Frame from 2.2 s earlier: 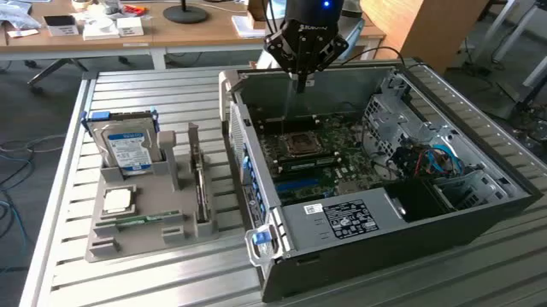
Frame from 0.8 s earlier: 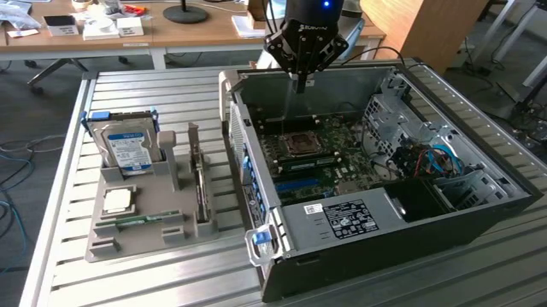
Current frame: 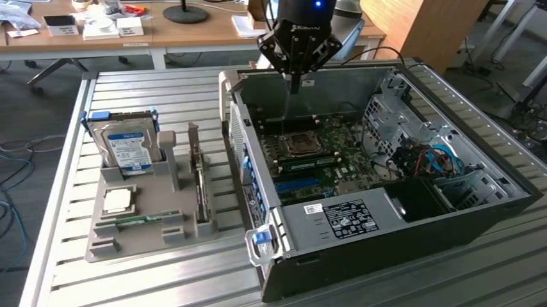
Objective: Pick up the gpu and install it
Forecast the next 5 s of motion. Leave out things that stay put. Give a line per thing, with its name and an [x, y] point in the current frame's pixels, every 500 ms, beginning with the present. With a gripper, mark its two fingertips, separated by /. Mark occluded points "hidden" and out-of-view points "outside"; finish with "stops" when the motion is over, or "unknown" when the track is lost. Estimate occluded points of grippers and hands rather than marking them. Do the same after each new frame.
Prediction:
gripper: [292, 87]/[292, 87] [287, 88]/[287, 88] [281, 89]/[281, 89] [275, 90]/[275, 90] [269, 90]/[269, 90] [264, 91]/[264, 91] [260, 92]/[259, 92] [256, 92]/[256, 92] stops

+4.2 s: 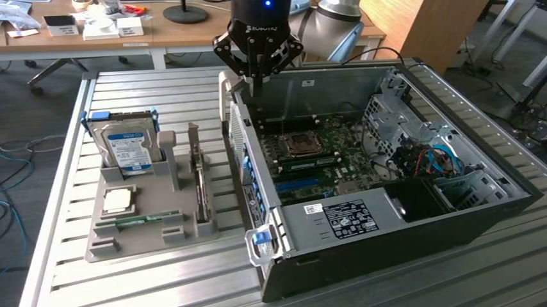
gripper: [256, 92]/[255, 92] [255, 92]/[255, 92] [253, 92]/[253, 92] [249, 93]/[248, 93] [244, 93]/[243, 93] [239, 94]/[238, 94] [234, 95]/[233, 95] [228, 95]/[228, 95] [223, 96]/[223, 96] [218, 97]/[217, 97] [213, 97]/[213, 97]

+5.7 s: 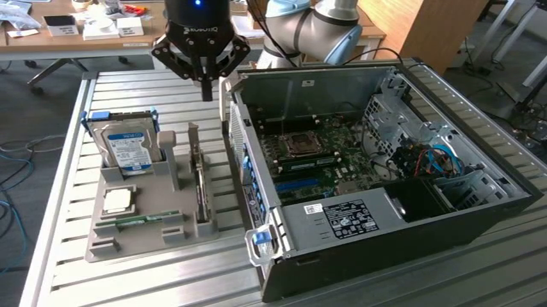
gripper: [207, 98]/[207, 98] [201, 99]/[200, 99] [197, 99]/[196, 99] [196, 99]/[196, 99] [196, 99]/[195, 99] [193, 100]/[192, 100] [190, 100]/[190, 100] [190, 100]/[189, 100] [190, 100]/[189, 100] [190, 102]/[190, 102] [191, 106]/[190, 106]

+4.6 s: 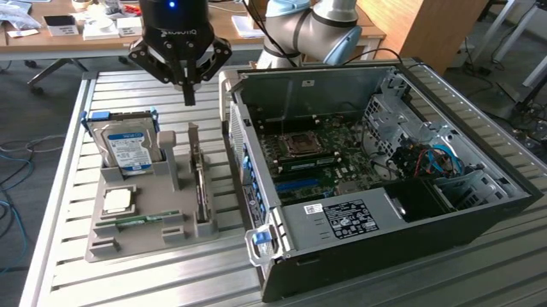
gripper: [190, 103]/[190, 103] [191, 106]/[191, 107] [192, 110]/[191, 110] [192, 113]/[192, 113] [193, 115]/[192, 115] [193, 116]/[192, 116] [193, 118]/[193, 118] [193, 119]/[193, 119] [194, 121]/[193, 121] [194, 123]/[193, 123] [191, 125]/[191, 125]

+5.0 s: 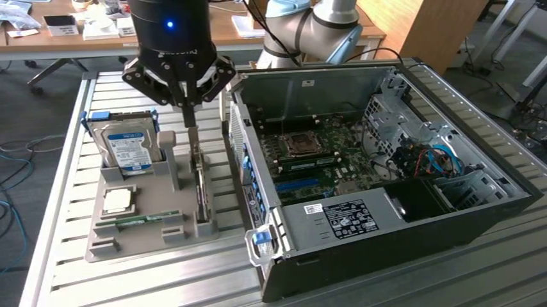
gripper: [191, 125]/[191, 125] [189, 128]/[189, 128] [189, 128]/[189, 128] [189, 128]/[189, 128] [189, 128]/[189, 128] [197, 127]/[181, 128] [201, 126]/[177, 128] stops

